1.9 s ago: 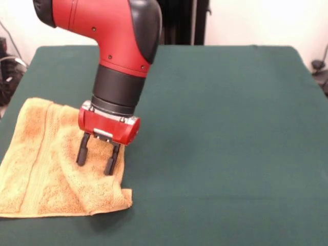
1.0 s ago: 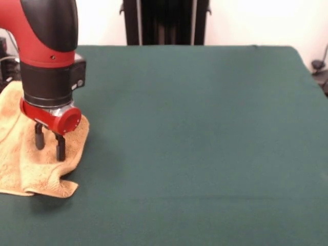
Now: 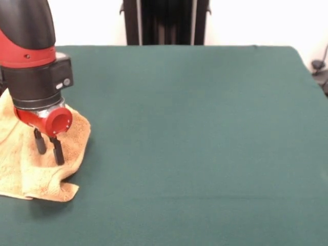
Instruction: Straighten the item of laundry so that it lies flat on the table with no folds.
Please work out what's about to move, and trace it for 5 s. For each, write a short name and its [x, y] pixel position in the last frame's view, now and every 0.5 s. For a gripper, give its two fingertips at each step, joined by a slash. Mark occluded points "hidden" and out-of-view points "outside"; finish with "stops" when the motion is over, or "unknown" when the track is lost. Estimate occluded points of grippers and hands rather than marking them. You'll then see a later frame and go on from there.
orange towel: [29, 146] [37, 152] [51, 159] [68, 163] [85, 165] [100, 165] [105, 165] [98, 167] [91, 170] [88, 172] [78, 174]
gripper: [62, 170]/[49, 163] [73, 173]/[58, 166] [95, 176]/[77, 170] [109, 179]/[92, 174] [125, 180]/[106, 174] [176, 163]/[156, 159] [195, 134]/[176, 131] [156, 149]/[138, 144] [149, 153]/[131, 147] [146, 154]/[128, 147] [129, 145]/[111, 138]

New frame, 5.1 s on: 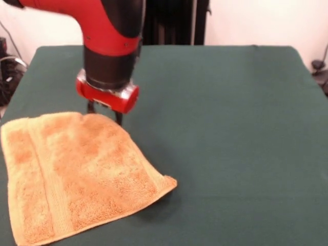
orange towel: [76, 175] [72, 174] [77, 169] [78, 169] [78, 169] [78, 169] [81, 170] [82, 170] [88, 171] [107, 165] [122, 154]
gripper: [119, 140]/[100, 132] [69, 111]/[49, 100] [41, 100]/[21, 88] [16, 103]/outside [19, 136]/[4, 126] [64, 158]/[49, 150] [78, 166]/[64, 158] [77, 168]/[64, 160] [90, 165]/[74, 157] [119, 158]/[102, 151] [135, 137]/[119, 131]

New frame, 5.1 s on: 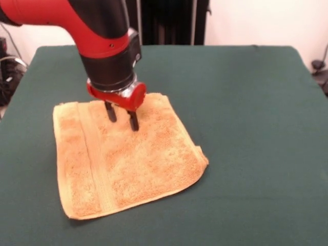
orange towel: [123, 153] [124, 152] [124, 152] [124, 152] [124, 152] [124, 152] [124, 152] [124, 152] [124, 152] [126, 152] [136, 151]
gripper: [136, 135]/[120, 129] [152, 122]/[134, 116] [152, 129]/[134, 123] [95, 154]/[78, 146] [48, 175]/[33, 165] [44, 176]/[30, 168] [43, 175]/[30, 168] [43, 176]/[31, 168] [44, 175]/[32, 167] [61, 174]/[44, 167] [86, 177]/[68, 171]

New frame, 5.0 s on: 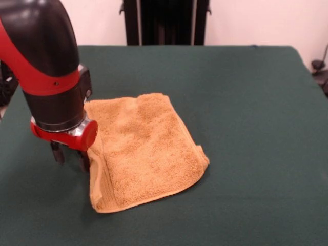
orange towel: [136, 151] [135, 151] [134, 151] [125, 153] stops
gripper: [86, 177]/[68, 171] [85, 175]/[67, 169] [80, 173]/[62, 166] [53, 159]/[31, 151] [57, 167]/[39, 159] [80, 177]/[65, 171] [90, 182]/[74, 175] [91, 183]/[74, 177] [91, 178]/[71, 171] [81, 171]/[60, 163] [65, 173]/[46, 164]

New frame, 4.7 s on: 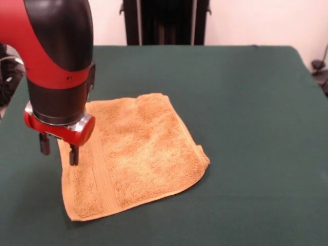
gripper: [72, 171]/[52, 162] [66, 175]/[47, 167] [65, 178]/[49, 169] [66, 177]/[49, 169] [68, 177]/[51, 169] [69, 177]/[51, 168] [62, 173]/[43, 164] [59, 173]/[40, 163] [65, 176]/[47, 167] [72, 175]/[55, 167] [78, 182]/[61, 173]

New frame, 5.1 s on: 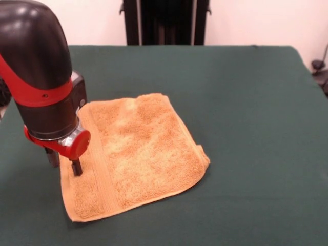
orange towel: [125, 154] [125, 155] [126, 155] [126, 155] [118, 158] [90, 163] [75, 151] [58, 145] [45, 148] [33, 150] [28, 150]
gripper: [78, 183]/[61, 174] [77, 183]/[60, 175] [75, 182]/[75, 182] [75, 183]/[75, 183] [61, 184]/[61, 184] [17, 187]/[17, 187] [4, 144]/[4, 144] outside outside outside outside

